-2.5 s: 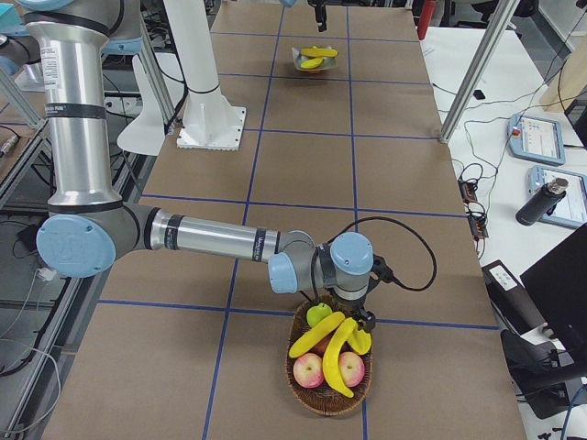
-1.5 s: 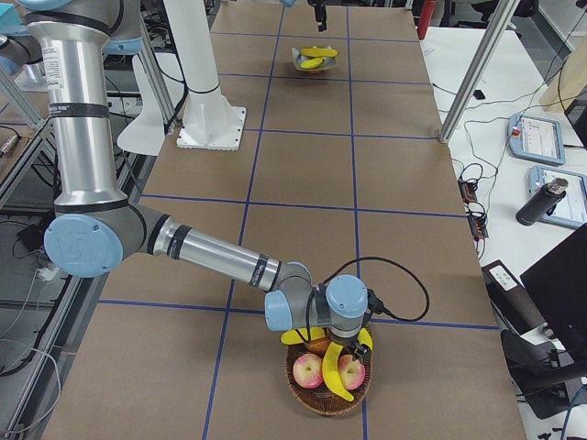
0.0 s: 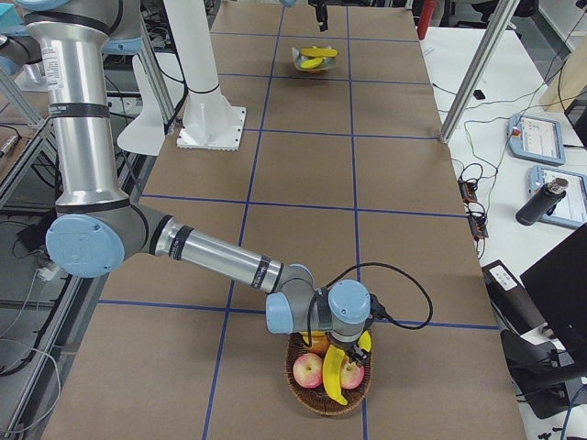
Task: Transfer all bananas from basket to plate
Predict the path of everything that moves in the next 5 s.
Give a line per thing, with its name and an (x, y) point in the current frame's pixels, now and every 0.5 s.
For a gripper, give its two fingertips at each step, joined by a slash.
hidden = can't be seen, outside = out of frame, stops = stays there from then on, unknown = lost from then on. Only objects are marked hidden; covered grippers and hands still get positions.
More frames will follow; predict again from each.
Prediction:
long yellow banana: (332, 370) (332, 370) (332, 370) (334, 362) (350, 339) (367, 315) (369, 254) (367, 181) (361, 119) (349, 87) (340, 67)
robot's left gripper: (326, 32)/(322, 34) (326, 32)/(323, 34) (326, 32)/(323, 34) (326, 32)/(323, 34) (326, 32)/(322, 34) (326, 32)/(322, 34) (326, 33)/(323, 34) (331, 33)/(327, 34) (338, 39)/(335, 36) (339, 39)/(336, 33) (334, 47)/(331, 39)
robot's right gripper: (331, 338)/(352, 359) (330, 340)/(349, 359) (327, 342)/(345, 359) (334, 338)/(347, 350) (345, 325)/(358, 337) (368, 296)/(381, 309) (382, 239)/(392, 252) (380, 165)/(384, 177) (370, 112)/(370, 123) (359, 79)/(355, 91) (347, 55)/(342, 67)

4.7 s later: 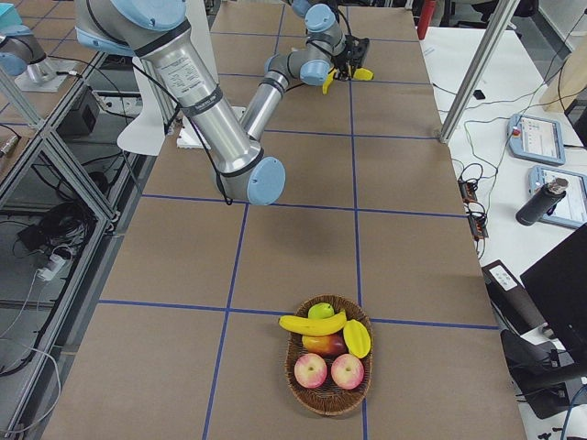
long yellow banana: (344, 75) (338, 62) (333, 52) (332, 49) (331, 48) (330, 47) hidden hidden hidden (317, 43) (318, 44)
robot's left gripper: (337, 41)/(335, 34) (332, 49)/(328, 41) (325, 52)/(320, 43) (322, 53)/(317, 46) (320, 51)/(317, 47) (320, 51)/(317, 47) (320, 52)/(317, 48) (313, 49)/(311, 46) stops
robot's right gripper: (354, 69)/(350, 80) (344, 50)/(339, 62) (339, 44)/(335, 56) (338, 42)/(333, 53) (336, 41)/(332, 53) (335, 37)/(331, 51) (336, 35)/(330, 59) (347, 66)/(343, 90) (358, 106)/(357, 129) (358, 146)/(362, 170) (359, 167)/(365, 192)

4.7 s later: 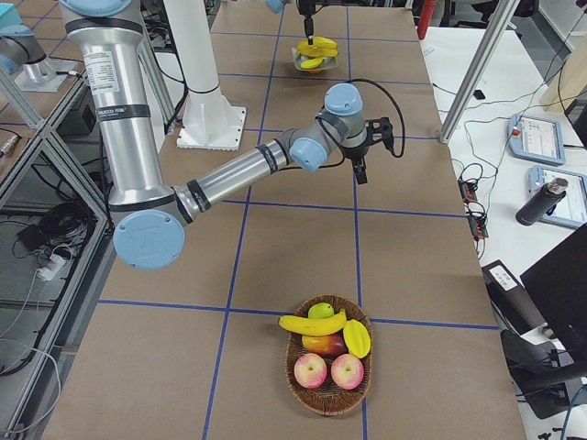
robot's right gripper: (358, 158)/(364, 183) (360, 169)/(366, 194) (360, 170)/(366, 195) (360, 170)/(366, 195) (361, 170)/(367, 195) (360, 178)/(367, 203) (355, 210)/(367, 236) (327, 259)/(337, 287) (301, 296)/(304, 327) (301, 315)/(299, 347) (301, 307)/(297, 338)

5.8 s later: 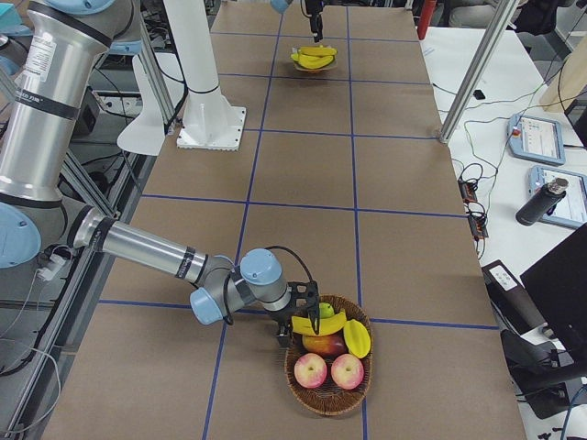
yellow banana: (315, 325) (317, 325) (324, 324) (335, 322) (347, 311) (367, 246) (388, 181) (383, 138) (368, 108) (358, 91) (350, 77)
robot's left gripper: (321, 42)/(317, 44) (321, 42)/(317, 44) (321, 42)/(317, 44) (321, 42)/(317, 44) (320, 42)/(317, 44) (320, 42)/(317, 44) (322, 43)/(318, 45) (328, 44)/(327, 43) (332, 42)/(336, 36) (338, 41)/(346, 32) (339, 43)/(349, 33)
robot's right gripper: (293, 313)/(292, 341) (295, 318)/(295, 338) (299, 318)/(299, 332) (304, 322)/(304, 336) (322, 315)/(323, 330) (357, 266)/(361, 280) (370, 190)/(379, 199) (367, 144)/(375, 152) (352, 116)/(358, 124) (337, 94)/(342, 101) (332, 83)/(337, 90)

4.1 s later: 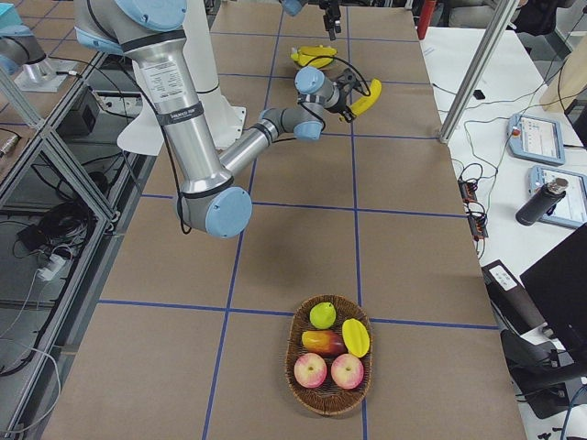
yellow banana: (364, 101) (356, 87) (348, 73) (342, 62) (339, 60) (337, 58) stops
robot's left gripper: (334, 42)/(339, 35) (338, 42)/(347, 32) (340, 44)/(350, 34) (341, 50)/(352, 39) (340, 52)/(351, 42) (340, 52)/(351, 41) (340, 53)/(351, 42) (342, 55)/(351, 46) stops
robot's right gripper: (347, 108)/(353, 116) (335, 90)/(340, 98) (332, 80)/(336, 88) (326, 72)/(330, 79) (324, 69)/(328, 76) (323, 69)/(327, 76) (322, 67)/(326, 74) (321, 66)/(325, 73) (321, 65)/(325, 72) (315, 57)/(323, 72) (322, 62)/(331, 78)

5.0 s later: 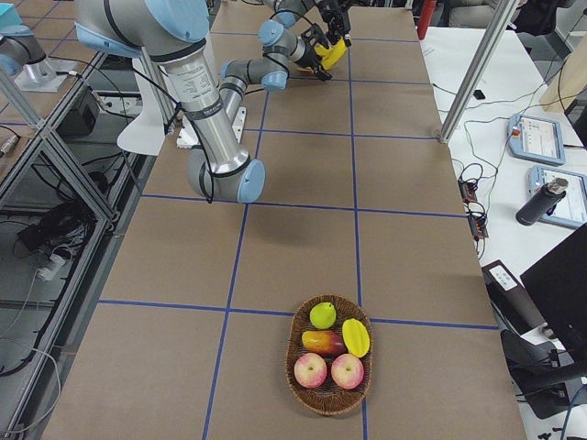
yellow banana: (334, 56) hidden hidden hidden (307, 40) (309, 41) (310, 42) (311, 48) (312, 56) stops
robot's left gripper: (344, 54)/(349, 48) (342, 54)/(347, 49) (328, 50)/(332, 47) (321, 40)/(323, 39) (320, 37)/(322, 37) (322, 36)/(323, 37) (321, 38)/(323, 39) (325, 43)/(327, 45) (325, 46)/(328, 48) (325, 44)/(329, 47) (329, 38)/(330, 42)
robot's right gripper: (320, 61)/(330, 77) (344, 82)/(353, 100) (362, 116)/(375, 133) (365, 155)/(383, 172) (362, 180)/(382, 198) (366, 203)/(389, 221) (367, 207)/(391, 226) (368, 208)/(392, 227) (369, 208)/(392, 227) (369, 207)/(392, 227) (371, 225)/(393, 247)

